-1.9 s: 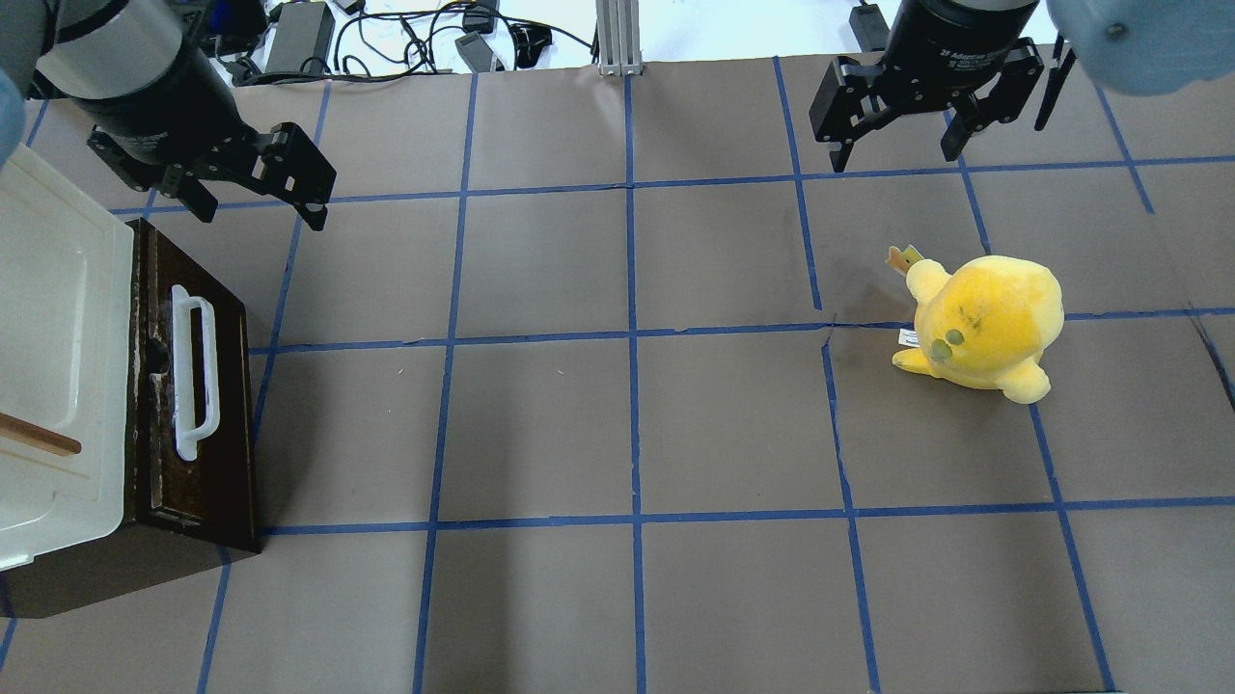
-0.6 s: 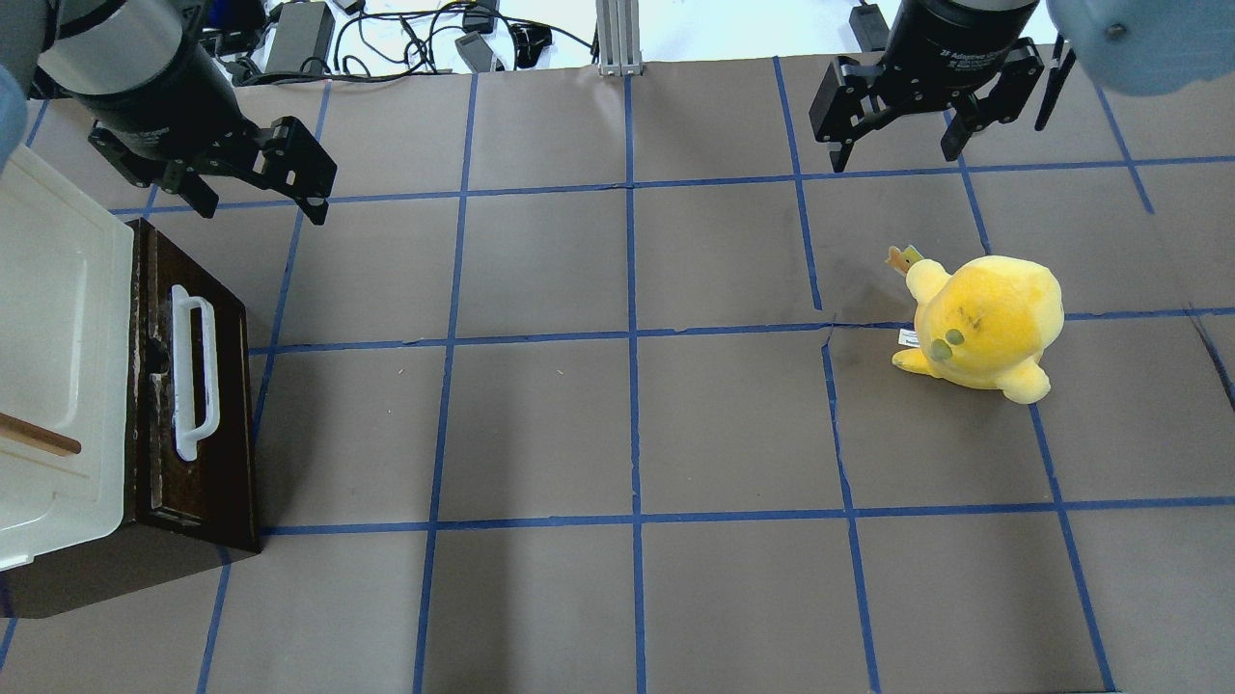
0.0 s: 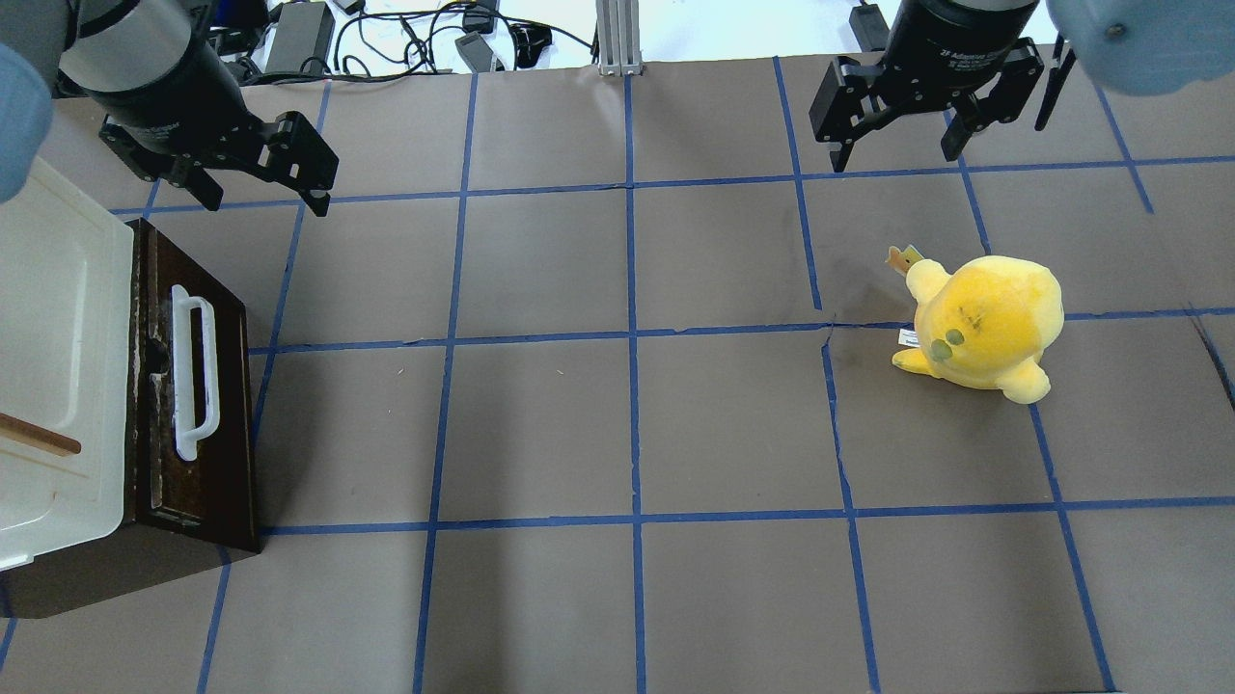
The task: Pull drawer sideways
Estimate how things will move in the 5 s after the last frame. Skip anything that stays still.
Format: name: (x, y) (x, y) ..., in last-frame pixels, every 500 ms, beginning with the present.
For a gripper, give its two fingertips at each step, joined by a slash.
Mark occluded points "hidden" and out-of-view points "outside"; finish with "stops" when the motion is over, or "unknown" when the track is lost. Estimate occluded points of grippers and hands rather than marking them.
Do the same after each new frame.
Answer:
robot's left gripper: (226, 204)/(324, 207) (240, 243)/(336, 241) (218, 287)/(313, 293) (215, 298)/(302, 310) (196, 315)/(270, 327) (196, 330)/(265, 340) (199, 342)/(259, 350) (197, 351)/(253, 357) (195, 358)/(244, 364) (205, 356)/(226, 358) (205, 352)/(220, 354)

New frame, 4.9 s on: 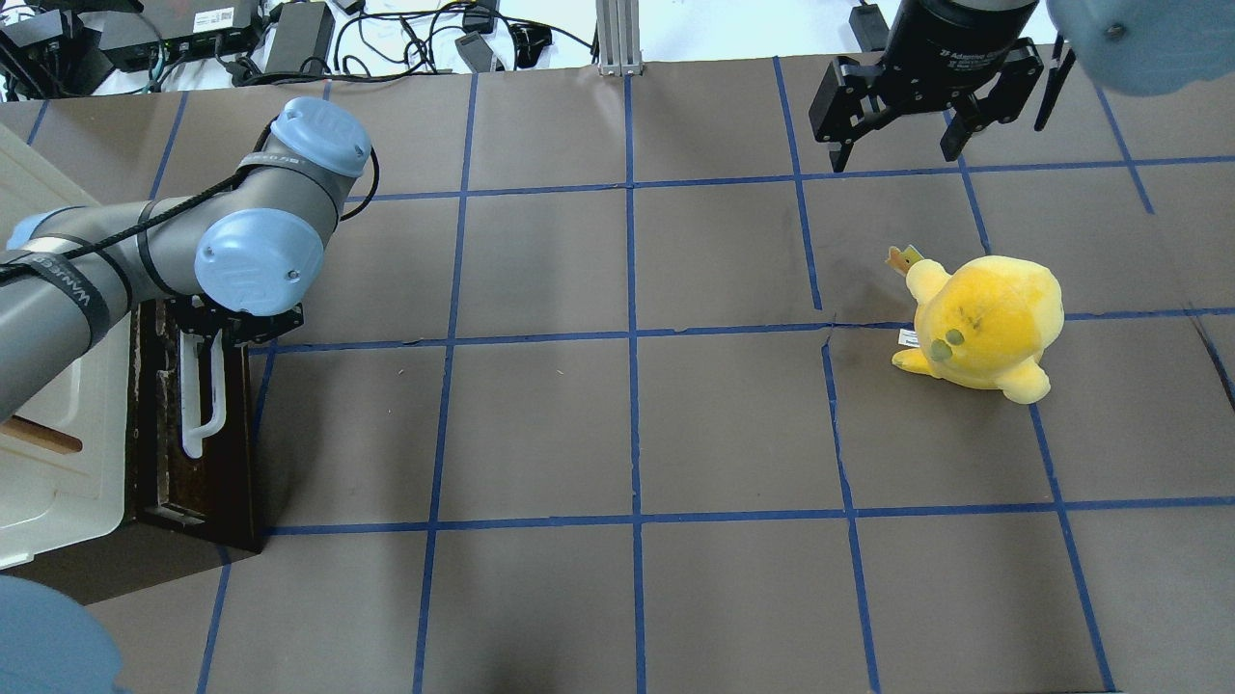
dark wooden drawer with white handle: (176, 380) (177, 378) (180, 375) (185, 373) (190, 370) (188, 372) (187, 376) (191, 378) (195, 377) stops
robot's left gripper: (205, 353)/(220, 355) (206, 350)/(221, 352) (210, 346)/(225, 348) (217, 342)/(232, 344) (227, 337)/(241, 339) (226, 337)/(241, 339) (223, 342)/(238, 344) (228, 347)/(243, 349) (233, 348)/(247, 350) (244, 339)/(259, 341) (257, 337)/(271, 339)

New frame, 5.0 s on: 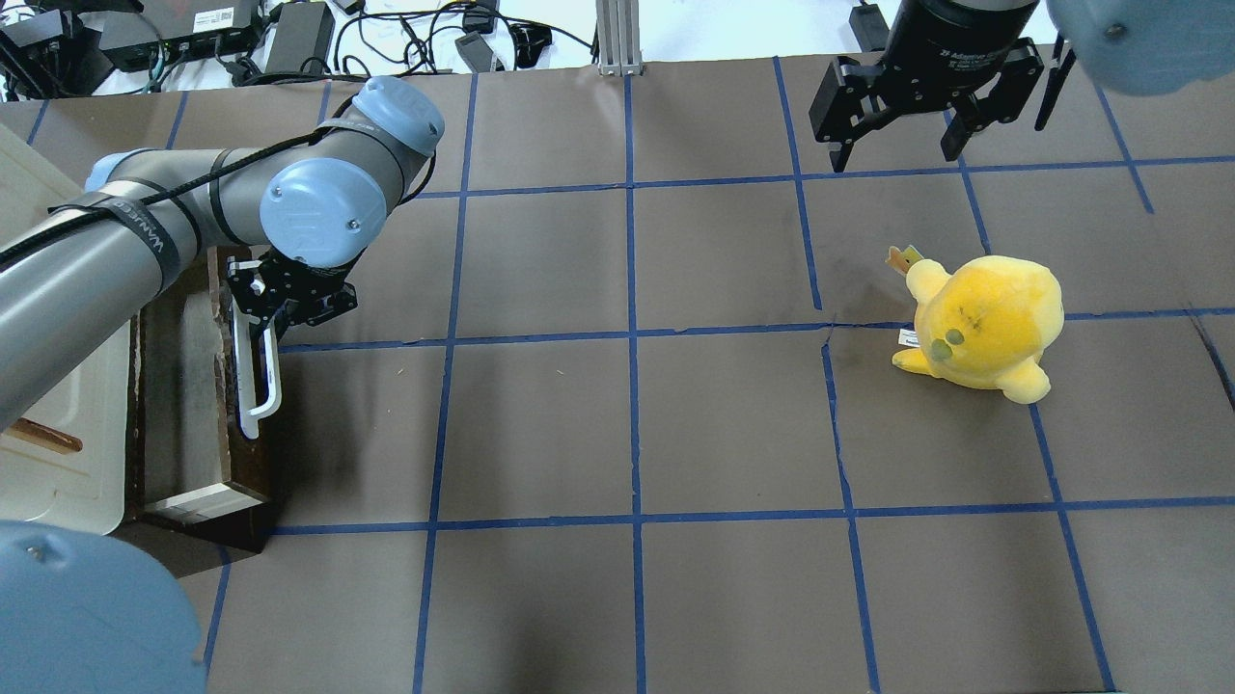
robot's left gripper: (257, 337)/(271, 339) (265, 331)/(279, 334) (264, 326)/(279, 329) (261, 324)/(276, 327) (261, 331)/(275, 334) (262, 334)/(276, 337) (261, 331)/(275, 334) (276, 335)/(289, 337) (280, 333)/(293, 336) (287, 330)/(300, 332) (295, 326)/(308, 329)

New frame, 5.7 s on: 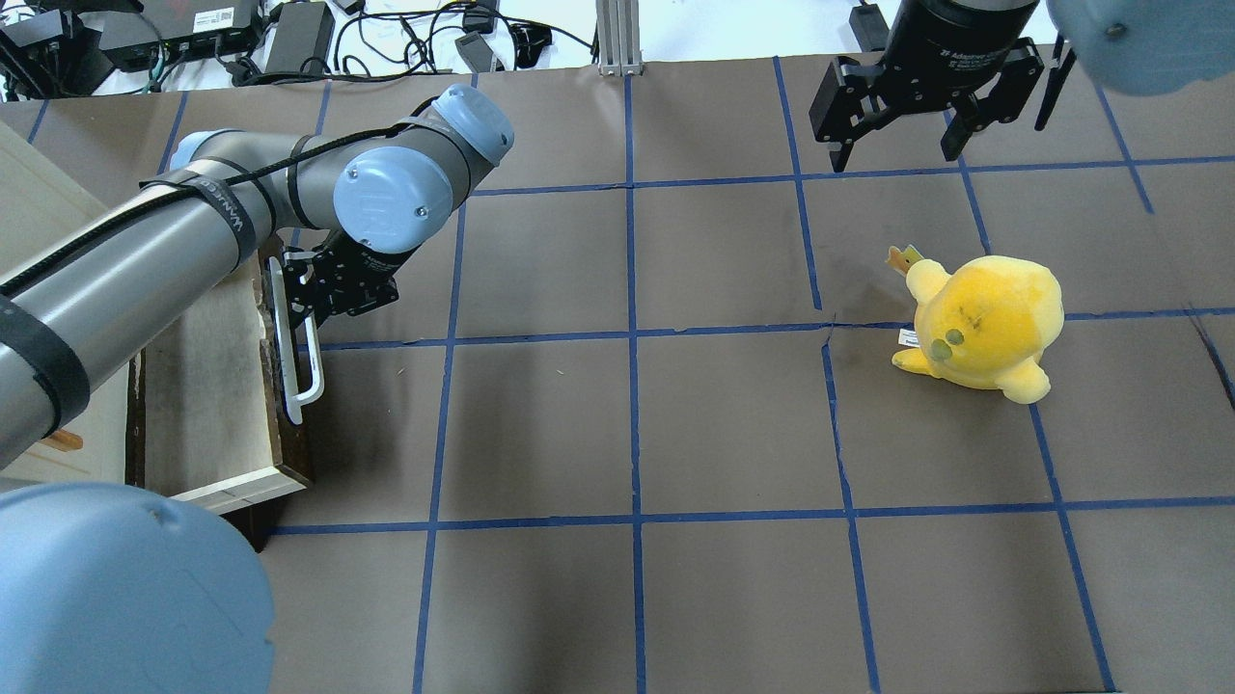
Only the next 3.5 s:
robot's left gripper: (295, 323)/(308, 325) (300, 319)/(313, 321) (301, 318)/(314, 321) (288, 307)/(339, 316) (302, 262)/(387, 266) (285, 184)/(386, 184) (254, 165)/(358, 156) (223, 180)/(322, 176)

